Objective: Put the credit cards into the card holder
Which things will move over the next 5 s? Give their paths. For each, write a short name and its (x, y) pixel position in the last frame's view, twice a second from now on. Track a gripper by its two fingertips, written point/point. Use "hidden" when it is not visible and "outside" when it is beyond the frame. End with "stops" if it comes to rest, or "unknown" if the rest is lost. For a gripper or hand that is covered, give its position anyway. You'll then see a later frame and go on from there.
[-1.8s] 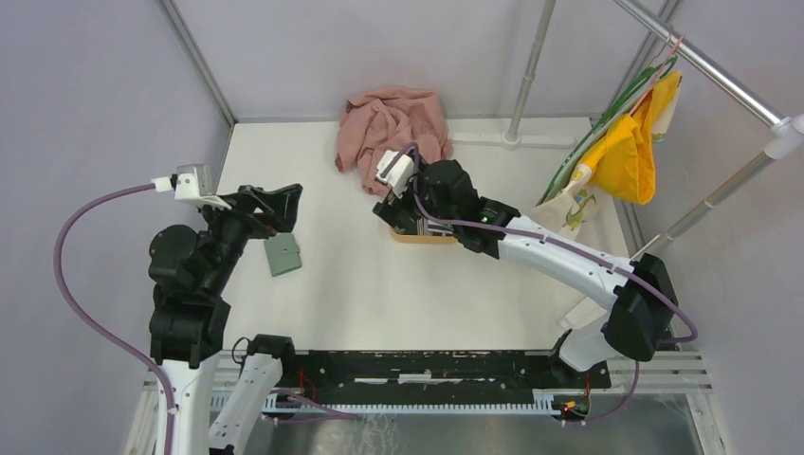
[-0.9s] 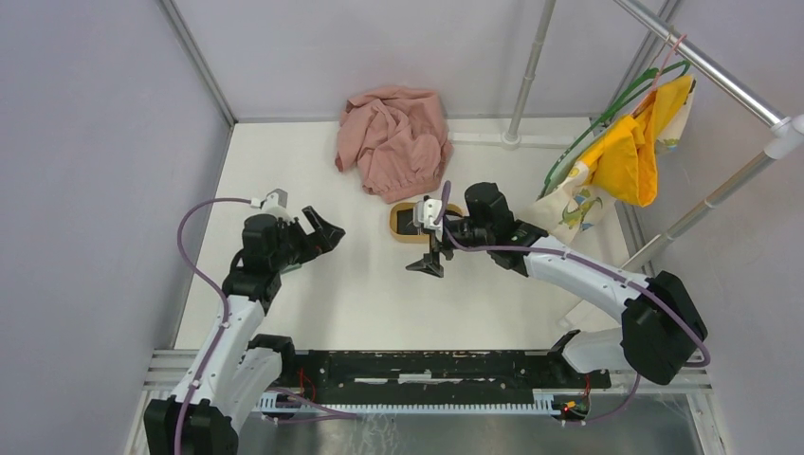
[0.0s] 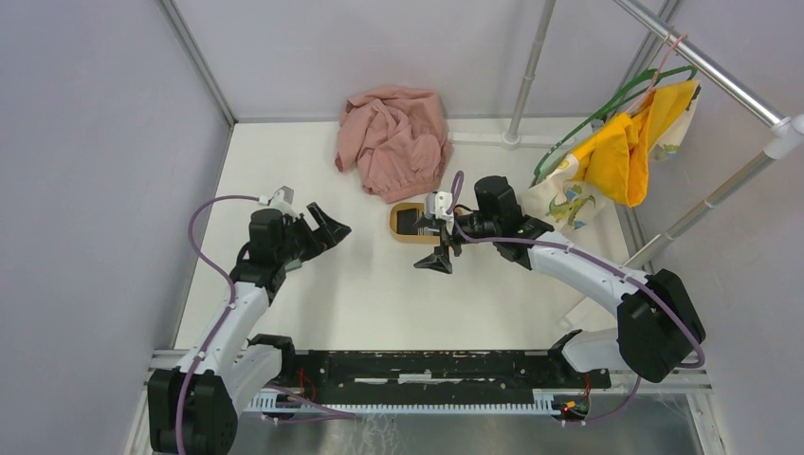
green card holder: (283, 254) (283, 254) (283, 254) (283, 254) (320, 251) (355, 268) stops
robot's left gripper: (326, 241)/(348, 229) (318, 244)/(334, 234) (262, 245)/(288, 230) (268, 260)/(287, 245) (308, 254)/(322, 246) (345, 273)/(365, 264) (333, 182)/(351, 161) (333, 190)/(351, 166) (336, 221)/(362, 209) (338, 264)/(359, 258) (338, 265)/(351, 259)
robot's right gripper: (414, 264)/(413, 227) (414, 263)/(413, 226) (415, 260)/(414, 222) (415, 262)/(414, 224) (417, 269)/(415, 232) (423, 274)/(418, 235) (432, 263)/(429, 224) (435, 265)/(432, 229) (434, 264)/(431, 227) (429, 281)/(423, 243) (423, 291)/(417, 257)

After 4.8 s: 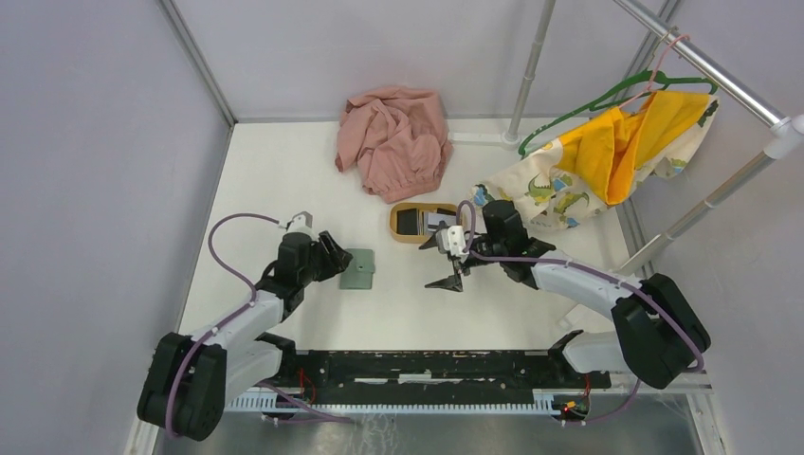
green card holder: (357, 269) (370, 271) (389, 281) (402, 290) stops
robot's left gripper: (336, 262)/(350, 256) (346, 267)/(355, 264) (379, 281)/(380, 281) (390, 287)/(390, 287) (387, 284)/(387, 284) (386, 283)/(387, 283) (378, 283)/(396, 279) (386, 284)/(408, 281) (392, 288)/(412, 287) (384, 289)/(407, 288) (363, 279)/(385, 278)
robot's right gripper: (425, 285)/(419, 250) (420, 293)/(414, 263) (413, 292)/(409, 271) (408, 295)/(405, 278) (406, 293)/(403, 280) (404, 286)/(404, 286) (415, 276)/(415, 276) (413, 280)/(413, 280) (413, 274)/(413, 274) (415, 272)/(415, 272) (418, 271)/(418, 271)

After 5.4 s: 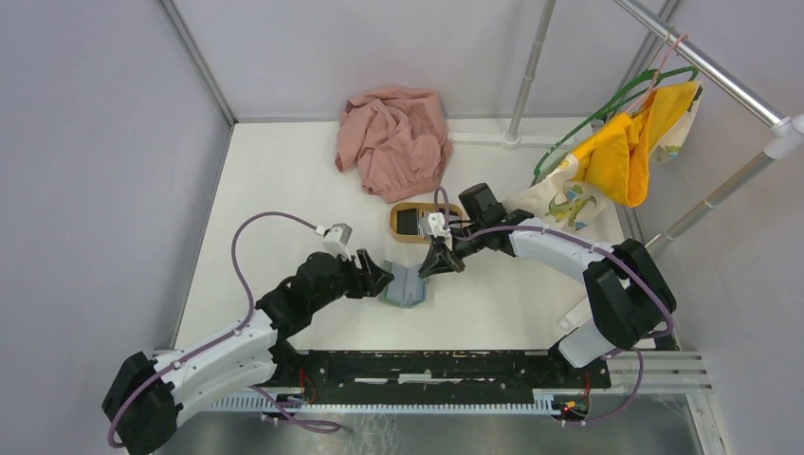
green card holder: (403, 284) (403, 285) (406, 286) (409, 286) (419, 284) (429, 281) (438, 279) (447, 278) stops
yellow and patterned garment on green hanger: (607, 160) (607, 158) (609, 158) (609, 158) (611, 157) (613, 156) stops
robot's left gripper: (374, 275)/(392, 275) (389, 279)/(408, 280) (399, 282)/(413, 283) (399, 286)/(415, 287) (400, 289)/(418, 291) (419, 276)/(435, 277) (447, 278)/(461, 280) (454, 281)/(466, 283) (453, 286)/(465, 290) (430, 282)/(447, 286) (419, 285)/(441, 287)
robot's right gripper: (419, 273)/(419, 273) (420, 271)/(420, 271) (421, 268)/(421, 268) (423, 268)/(423, 268) (425, 263)/(425, 263) (449, 258)/(448, 250) (458, 246)/(461, 226) (452, 254)/(452, 253) (459, 262)/(459, 262) (461, 274)/(461, 274) (459, 275)/(459, 275)

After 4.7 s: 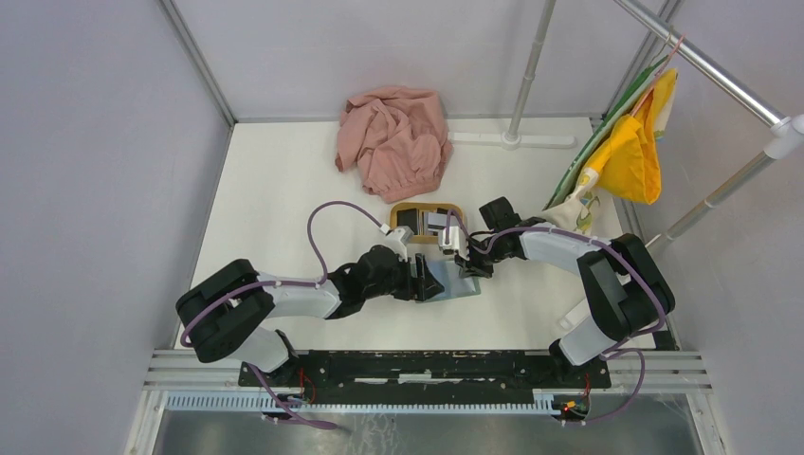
green card holder: (447, 278) (447, 278) (447, 278) (447, 278) (447, 278) (451, 278) (462, 274) (475, 269) (477, 268) (475, 270) (460, 288)
robot's left gripper: (422, 285)/(442, 288) (420, 285)/(440, 287) (421, 282)/(441, 284) (422, 285)/(442, 287) (423, 284)/(442, 286) (431, 282)/(448, 284) (447, 278)/(463, 280) (460, 271)/(475, 274) (472, 263)/(487, 266) (476, 261)/(490, 264) (463, 272)/(477, 276)
robot's right gripper: (460, 275)/(460, 275) (459, 275)/(459, 275) (459, 275)/(459, 275) (459, 275)/(459, 275) (458, 275)/(458, 275) (457, 277)/(457, 277) (460, 277)/(460, 274) (467, 259)/(468, 256) (479, 251)/(481, 247) (472, 256)/(472, 255) (454, 276)/(454, 275)

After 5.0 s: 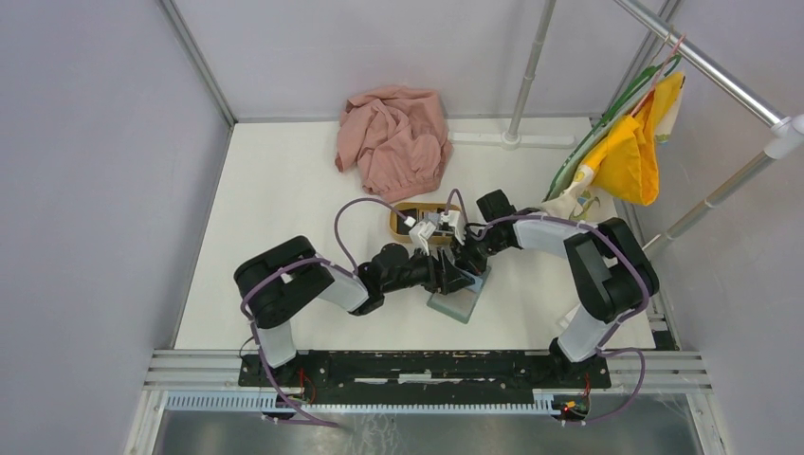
yellow and patterned garment on green hanger: (617, 156) (622, 154) (621, 159) (614, 167) (606, 170) (602, 168) (600, 165) (600, 163) stops
robot's left gripper: (460, 275)/(474, 279) (459, 275)/(473, 279) (443, 263)/(454, 266) (405, 287)/(417, 292) (402, 290)/(413, 295) (409, 294)/(419, 299) (418, 297)/(427, 301) (428, 291)/(435, 294) (440, 282)/(445, 284) (452, 275)/(458, 276) (459, 263)/(471, 266)
robot's right gripper: (452, 276)/(453, 275) (463, 244)/(465, 237) (473, 307)/(466, 291) (455, 313)/(448, 300) (449, 306)/(443, 289) (452, 304)/(448, 295) (452, 296)/(452, 296) (454, 282)/(454, 282) (463, 270)/(463, 270) (469, 264)/(470, 262) (467, 261)/(469, 252)

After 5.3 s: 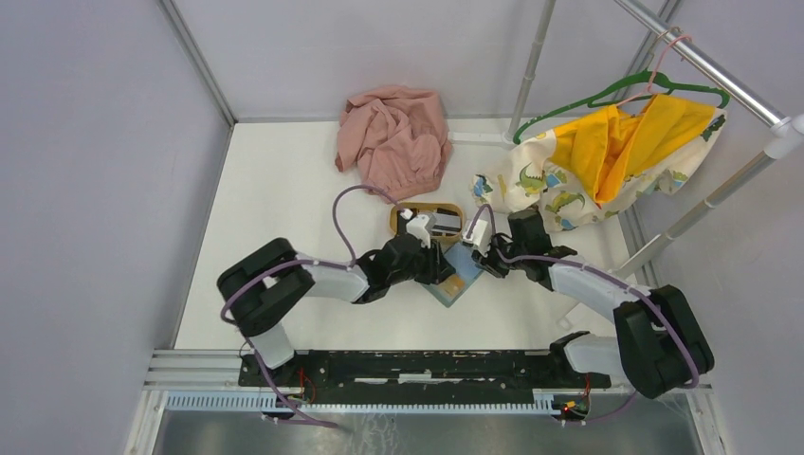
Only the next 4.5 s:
robot's left gripper: (446, 268)/(454, 269) (399, 262)/(414, 266) (393, 247)/(414, 251) (406, 223)/(419, 223) (418, 217)/(432, 216) (427, 221)/(438, 220) (433, 223)/(439, 222) (438, 217)/(442, 216) (444, 216)/(444, 216) (429, 204)/(429, 204)

